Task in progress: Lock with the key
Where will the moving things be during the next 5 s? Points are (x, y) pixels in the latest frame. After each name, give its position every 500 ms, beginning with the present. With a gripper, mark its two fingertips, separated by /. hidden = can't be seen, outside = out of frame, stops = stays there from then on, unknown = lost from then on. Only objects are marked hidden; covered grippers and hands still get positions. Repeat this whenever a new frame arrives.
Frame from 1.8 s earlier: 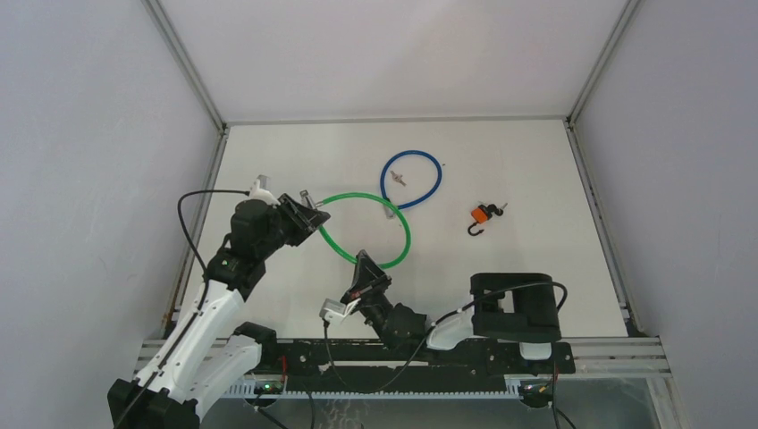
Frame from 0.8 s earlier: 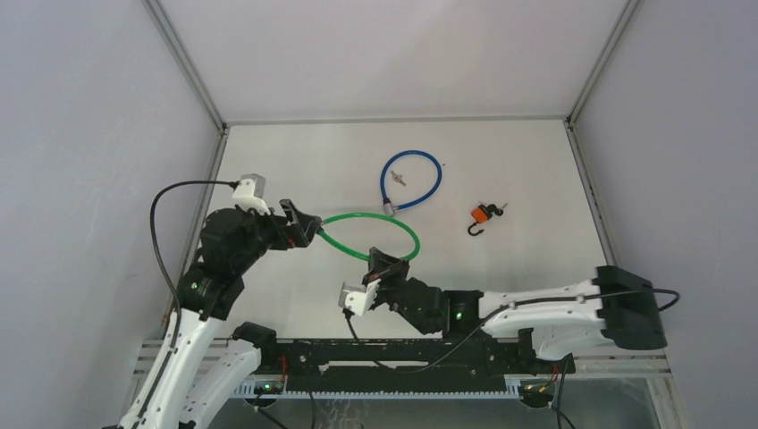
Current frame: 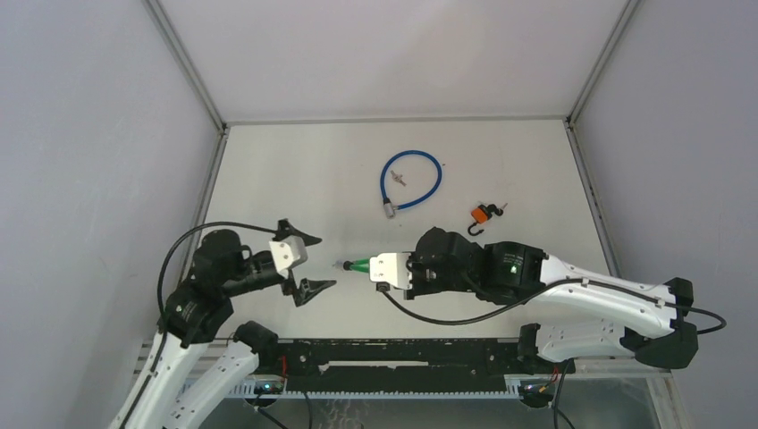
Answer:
green cable lock: (388, 264) (388, 275) (388, 283) (388, 282) (388, 280) (388, 279) (387, 277) (379, 270) stops
small metal keys of the green lock: (338, 264) hidden hidden hidden hidden hidden (337, 293) (324, 287) stops
robot's left gripper: (324, 242)/(337, 279) (353, 251)/(358, 289) (360, 264)/(362, 298) (363, 277)/(364, 291) (359, 272)/(361, 288) (360, 272)/(362, 285) (362, 275)/(362, 282) (354, 260)/(356, 265) stops
robot's right gripper: (404, 269)/(404, 269) (406, 280)/(406, 280) (407, 282)/(407, 282) (407, 281)/(407, 281) (409, 279)/(409, 279) (409, 279)/(409, 279) (410, 278)/(410, 278) (404, 273)/(413, 233) (423, 216)/(447, 199) (402, 275)/(427, 261) (401, 253)/(414, 246)

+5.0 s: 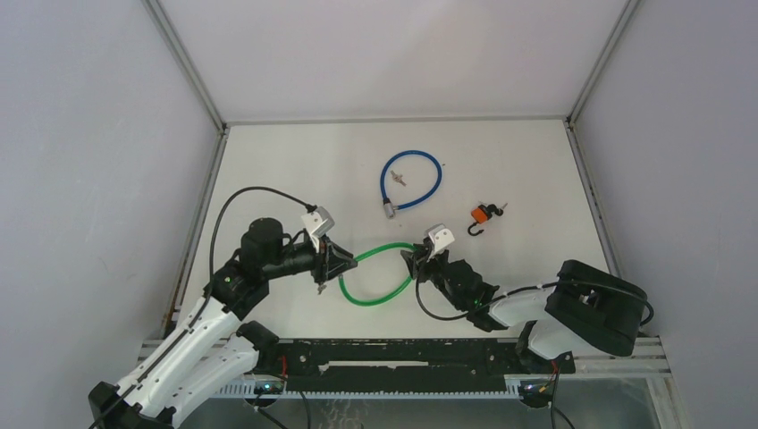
green cable lock: (374, 274) (377, 275) (381, 274) (380, 279) (378, 282) (381, 277) (382, 273) (381, 276) (381, 276) (381, 276) (378, 258)
small metal keys of the green lock: (321, 288) (324, 288) (319, 288) (317, 295) (317, 303) (317, 299) (316, 295) (316, 295) (317, 295) (318, 293) (319, 283)
robot's left gripper: (354, 258)/(357, 261) (355, 258)/(357, 261) (354, 265)/(360, 273) (348, 256)/(360, 274) (334, 255)/(352, 276) (336, 255)/(355, 274) (340, 259)/(353, 274) (340, 261)/(351, 273) (338, 261)/(352, 275) (346, 269)/(347, 271) (342, 258)/(345, 260)
robot's right gripper: (402, 250)/(412, 245) (411, 248)/(411, 248) (414, 244)/(414, 244) (411, 249)/(411, 249) (410, 251)/(410, 251) (416, 239)/(416, 239) (416, 242)/(416, 242) (416, 244)/(416, 244) (416, 244)/(416, 244) (416, 244)/(416, 244) (409, 240)/(432, 212)

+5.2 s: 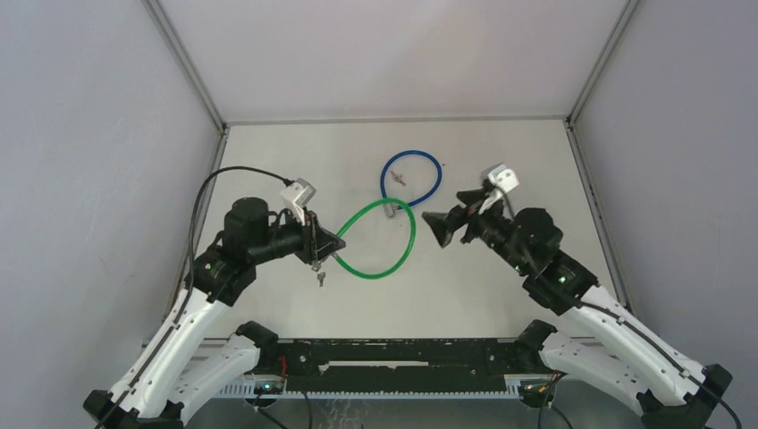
green cable lock: (372, 239) (364, 183) (362, 164) (363, 163) (364, 169) (358, 159) (360, 157) (357, 158) (347, 160) (339, 154) (336, 146)
small metal keys of the green lock: (319, 274) (321, 248) (323, 240) (323, 238) (321, 242) (318, 234) (330, 239) (337, 241) (336, 238) (334, 232) (335, 231)
robot's left gripper: (341, 239)/(344, 241) (327, 208)/(330, 210) (323, 193)/(326, 195) (323, 191)/(326, 194) (325, 196)/(329, 199) (322, 192)/(325, 195) (328, 197)/(332, 199) (334, 203)/(337, 204) (329, 202)/(332, 204) (320, 193)/(323, 194) (325, 194)/(327, 196)
robot's right gripper: (426, 212)/(456, 194) (423, 227)/(435, 242) (385, 205)/(389, 224) (369, 194)/(370, 209) (358, 202)/(358, 203) (355, 189)/(356, 191) (363, 186)/(365, 187) (366, 185)/(367, 186) (367, 181)/(375, 186) (369, 181)/(369, 181) (368, 161)/(368, 161)

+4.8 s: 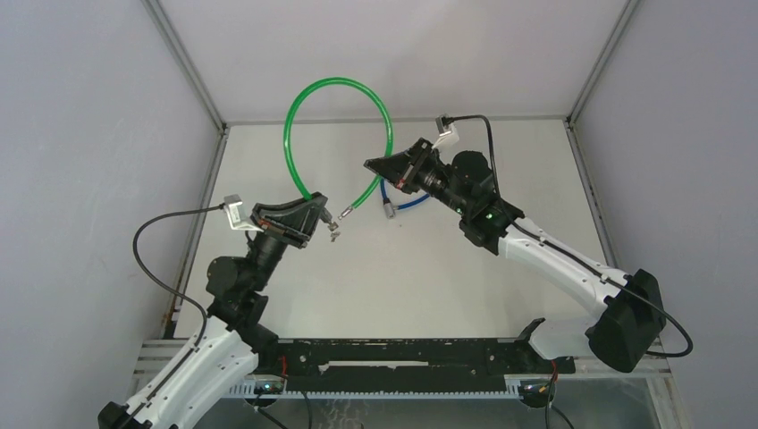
small metal keys of the green lock: (334, 231) (337, 231) (342, 235) (343, 236) (343, 237) (344, 237) (341, 231) (346, 232) (353, 229) (354, 232) (348, 233)
robot's left gripper: (323, 193)/(325, 195) (327, 194)/(329, 196) (331, 198)/(333, 200) (330, 201)/(333, 203) (332, 200)/(334, 202) (334, 199)/(336, 201) (331, 196)/(333, 198) (334, 197)/(336, 199) stops
robot's right gripper: (369, 164)/(369, 164) (360, 163)/(360, 163) (364, 156)/(364, 156) (363, 158)/(363, 158) (360, 161)/(360, 161) stops

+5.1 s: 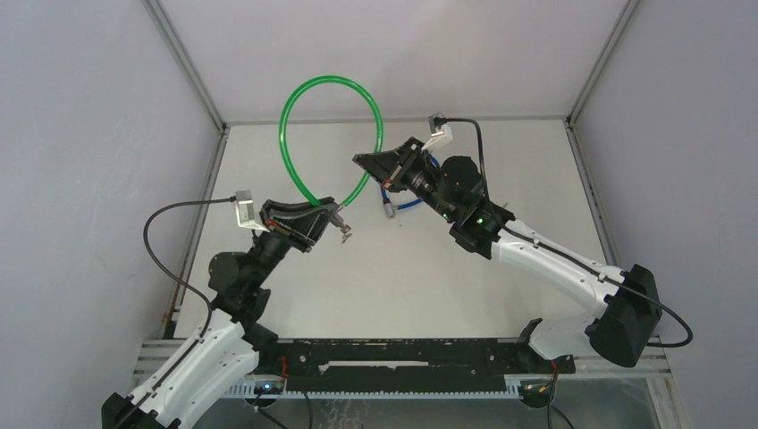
green cable lock: (332, 143) (329, 143) (328, 140) (331, 138) (345, 145) (365, 163) (369, 179) (367, 185) stops
small metal keys of the green lock: (346, 233) (347, 235) (342, 235) (336, 234) (336, 234) (327, 238) (323, 244) stops
robot's right gripper: (356, 162)/(356, 162) (354, 162)/(354, 162) (353, 160)/(353, 160) (350, 164)/(350, 164) (329, 221)/(338, 216) (331, 229)/(345, 222) (344, 231)/(358, 226) (413, 206)/(427, 218) (405, 201)/(415, 213) (402, 196)/(413, 206) (415, 193)/(427, 202)

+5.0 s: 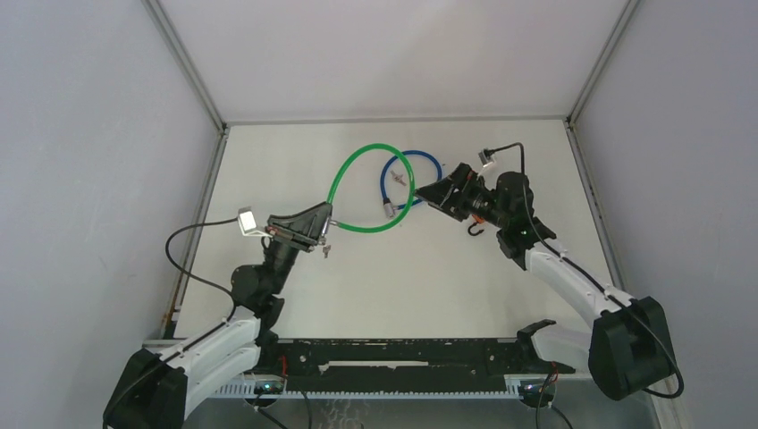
green cable lock: (368, 191) (368, 192) (363, 193) (356, 204) (367, 204) (394, 193) (406, 191) stops
small metal keys of the green lock: (326, 248) (325, 248) (324, 250) (328, 264) (343, 267) (366, 255) (383, 256) stops
robot's left gripper: (327, 202)/(328, 203) (327, 202)/(328, 203) (326, 202)/(327, 203) (323, 205)/(323, 205) (326, 208)/(326, 208) (335, 213)/(355, 214) (355, 224)/(380, 230) (370, 225)/(389, 229) (378, 224)/(394, 228) (379, 229)/(391, 233) (382, 231)/(387, 233)
robot's right gripper: (417, 191)/(430, 200) (368, 164)/(383, 175) (336, 170)/(353, 182) (336, 185)/(336, 185) (345, 188)/(346, 189) (366, 187)/(367, 187) (373, 186)/(375, 186) stops

